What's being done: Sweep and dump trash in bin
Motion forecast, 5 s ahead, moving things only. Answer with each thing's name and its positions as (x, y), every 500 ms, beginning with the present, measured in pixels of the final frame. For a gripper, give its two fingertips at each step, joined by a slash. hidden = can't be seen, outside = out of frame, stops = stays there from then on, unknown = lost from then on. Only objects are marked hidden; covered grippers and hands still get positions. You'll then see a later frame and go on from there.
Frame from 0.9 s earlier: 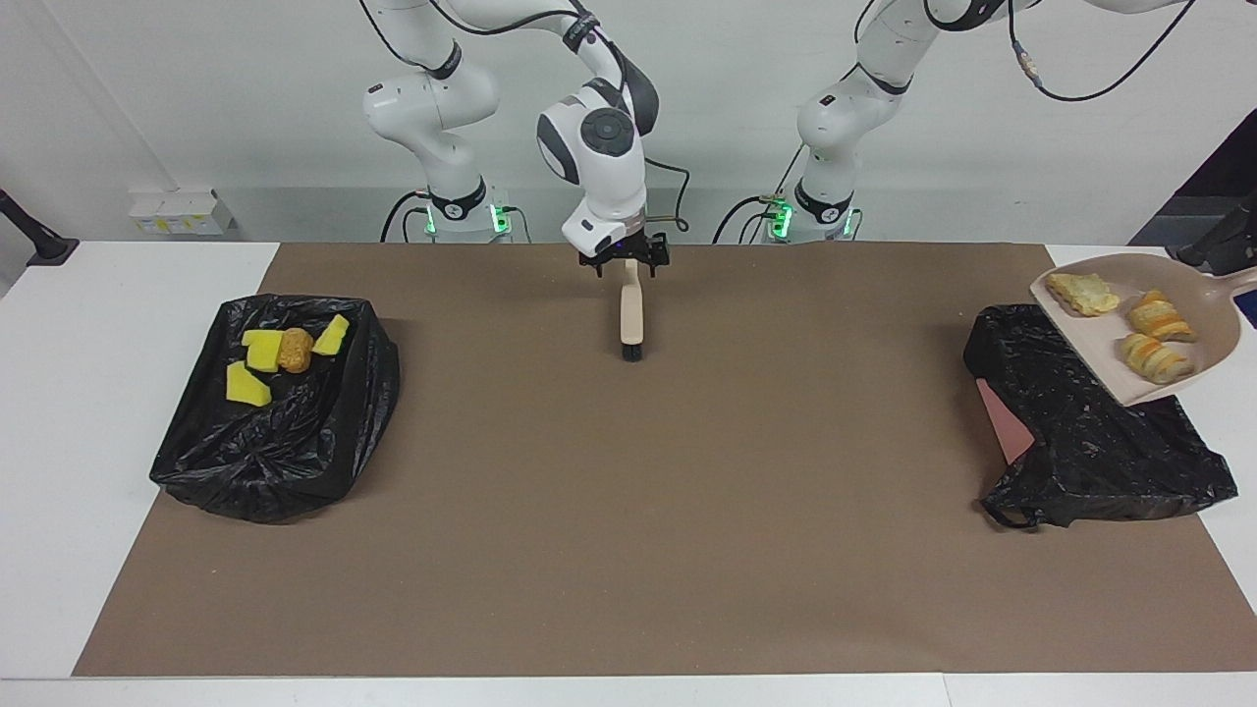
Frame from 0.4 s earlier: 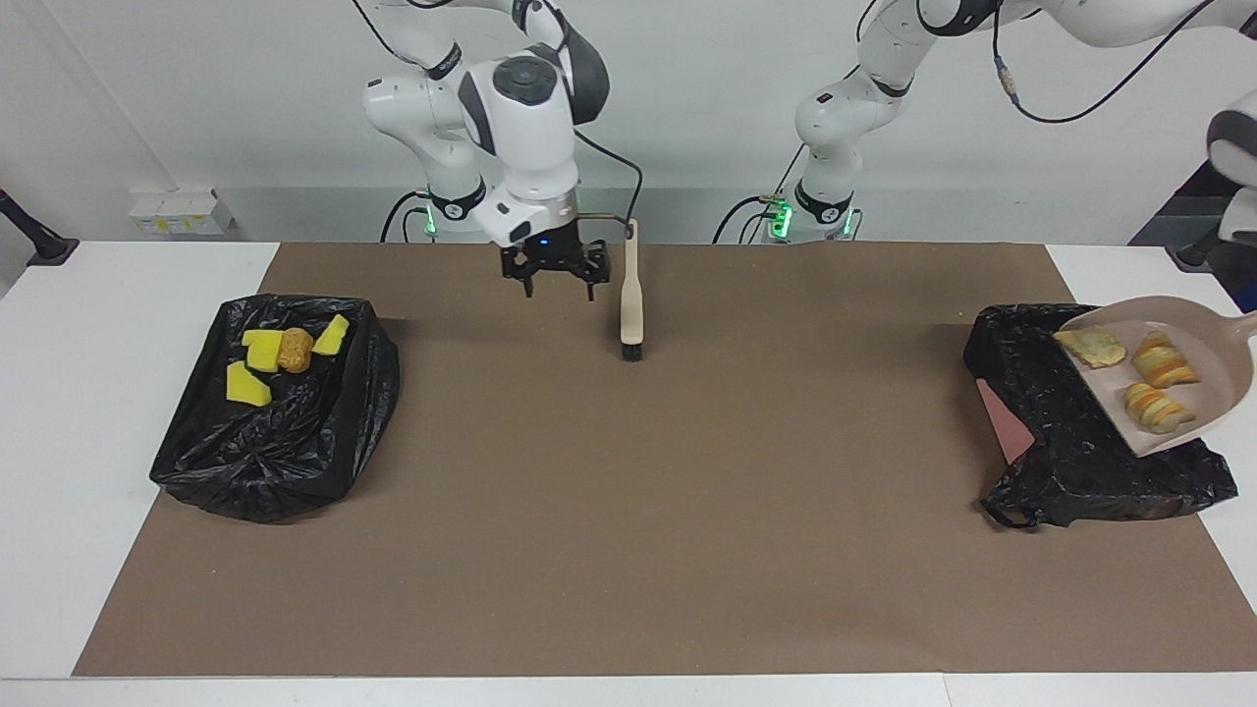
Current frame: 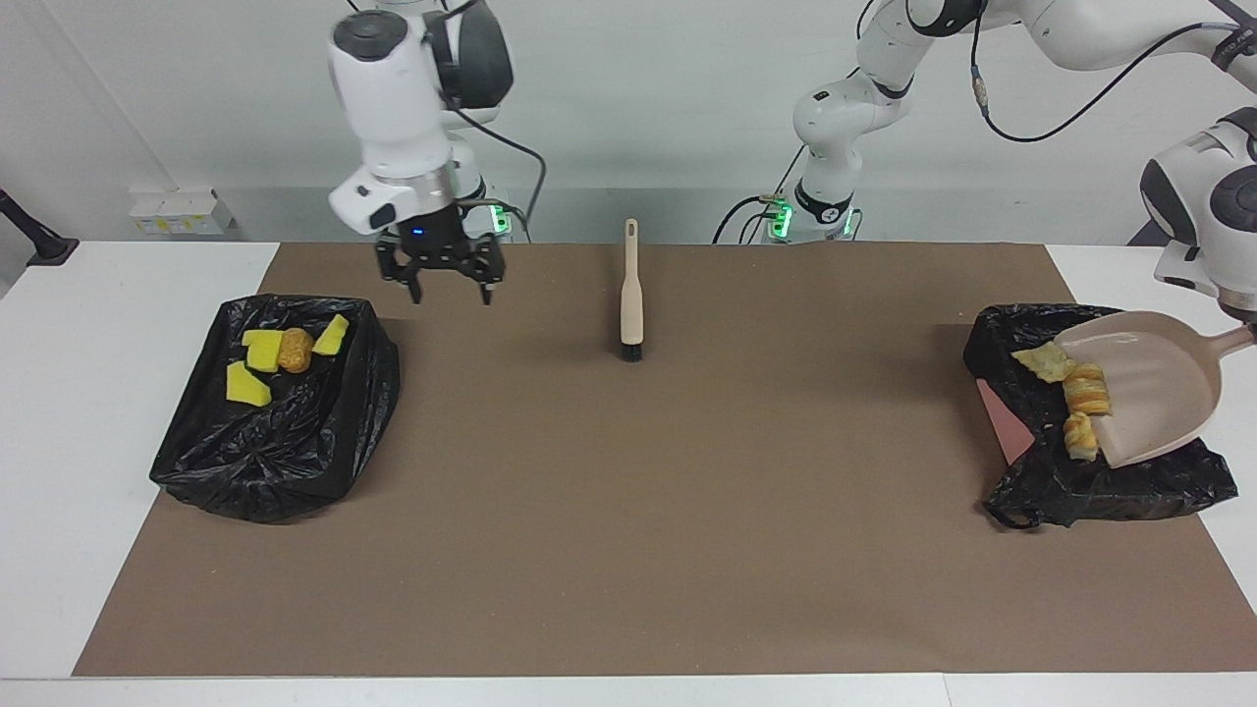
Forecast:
beige dustpan: (1149, 383) (1186, 352) (1155, 350) (1032, 382) (928, 401) (841, 399) (761, 411) (687, 452) (647, 469) stops
robot's left gripper: (1255, 323)/outside outside outside (1109, 307)/(1127, 323) (992, 312)/(1013, 324) (875, 302)/(896, 310) (766, 316)/(787, 321) (678, 370)/(697, 372) (638, 391)/(656, 393) (635, 384)/(687, 386) (742, 410)/(800, 409)
robot's right gripper: (424, 300)/(488, 301) (310, 251)/(380, 255) (286, 225)/(357, 229) (262, 226)/(334, 230) stops

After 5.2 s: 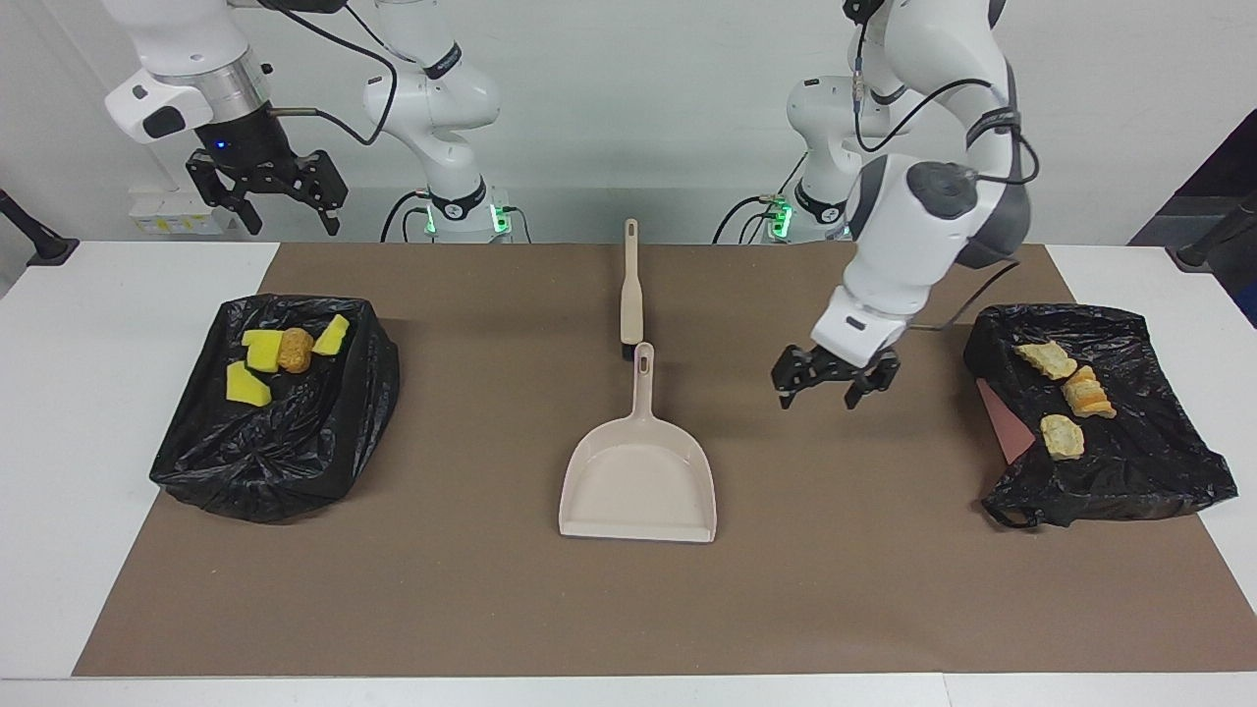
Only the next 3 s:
robot's left gripper: (789, 403)/(849, 404) (903, 363)/(969, 367) (946, 308)/(1012, 309) (981, 266)/(1050, 268) (979, 262)/(1048, 264) (963, 257)/(1033, 261) (965, 258)/(1035, 262)

